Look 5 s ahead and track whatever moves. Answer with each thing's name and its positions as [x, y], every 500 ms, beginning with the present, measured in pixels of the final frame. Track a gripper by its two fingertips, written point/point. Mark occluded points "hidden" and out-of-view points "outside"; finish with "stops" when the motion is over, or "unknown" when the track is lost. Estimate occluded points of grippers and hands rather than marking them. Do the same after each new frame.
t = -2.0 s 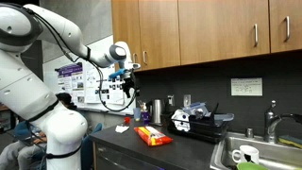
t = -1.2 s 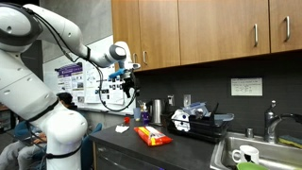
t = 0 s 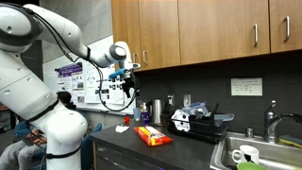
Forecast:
gripper: [138, 97]/[130, 98] [138, 97]/[130, 98] [138, 97]/[130, 98] [138, 97]/[130, 98] [138, 97]/[130, 98] [138, 97]/[130, 98] [138, 97]/[130, 98] [138, 97]/[130, 98] [137, 99]/[127, 102] [141, 106]/[129, 109] [142, 109]/[130, 112]

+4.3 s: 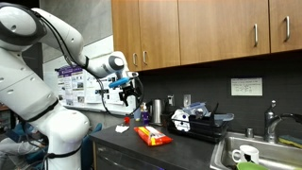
gripper: [139, 103]/[128, 106] [142, 109]/[130, 112] [142, 109]/[130, 112] [143, 110]/[132, 114] [148, 113]/[137, 118] [152, 115]/[141, 120] [152, 114]/[142, 120] [152, 114]/[142, 120] [152, 115]/[141, 121] [152, 117]/[141, 123] [153, 120]/[143, 125]

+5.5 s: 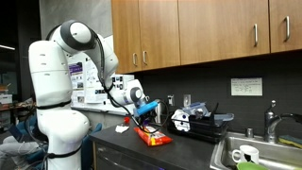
gripper: [155, 123]/[145, 129] [154, 126]/[147, 131] [152, 129]/[150, 130] [154, 127]/[149, 131] [156, 124]/[146, 130] [156, 124]/[148, 129] [154, 127]/[151, 128] [153, 127]/[152, 128] [153, 126]/[153, 126] [155, 124]/[155, 124] [155, 122]/[155, 122]

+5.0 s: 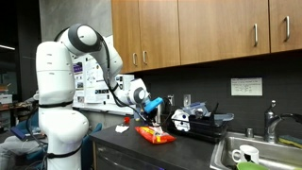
gripper: [155, 122]/[155, 122] [157, 122]/[156, 122] [158, 122]/[158, 122] [159, 126]/[159, 126] [161, 127]/[161, 127] [160, 129]/[160, 129] stops

